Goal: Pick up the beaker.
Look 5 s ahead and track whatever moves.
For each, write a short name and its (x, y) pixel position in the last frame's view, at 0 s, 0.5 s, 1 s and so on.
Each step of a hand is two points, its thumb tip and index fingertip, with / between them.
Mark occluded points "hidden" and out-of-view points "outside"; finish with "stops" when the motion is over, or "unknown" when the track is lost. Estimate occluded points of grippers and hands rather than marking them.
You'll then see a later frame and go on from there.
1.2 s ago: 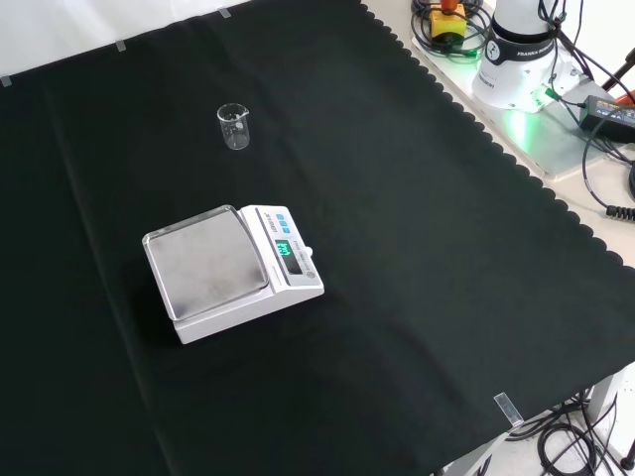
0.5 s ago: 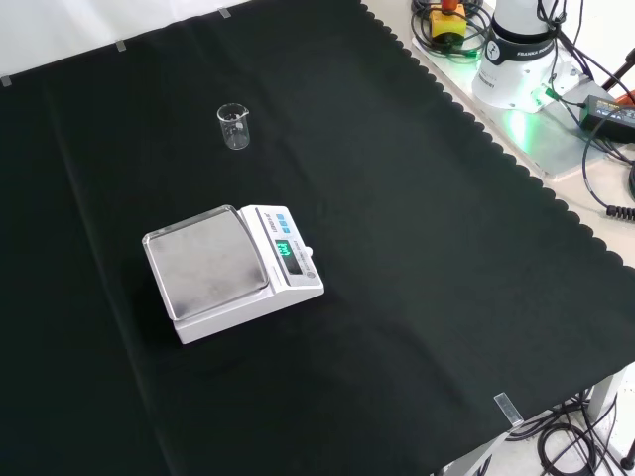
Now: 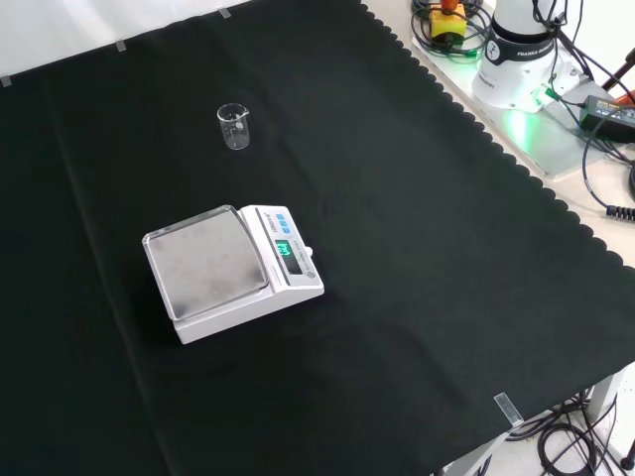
white and black robot hand: outside outside outside (240, 46)/(176, 19) (237, 80)/(175, 56) (243, 103)/(182, 81) (251, 122)/(192, 102) (257, 135)/(199, 118) (253, 130)/(200, 117) (246, 136)/(206, 124) (245, 140)/(211, 125)

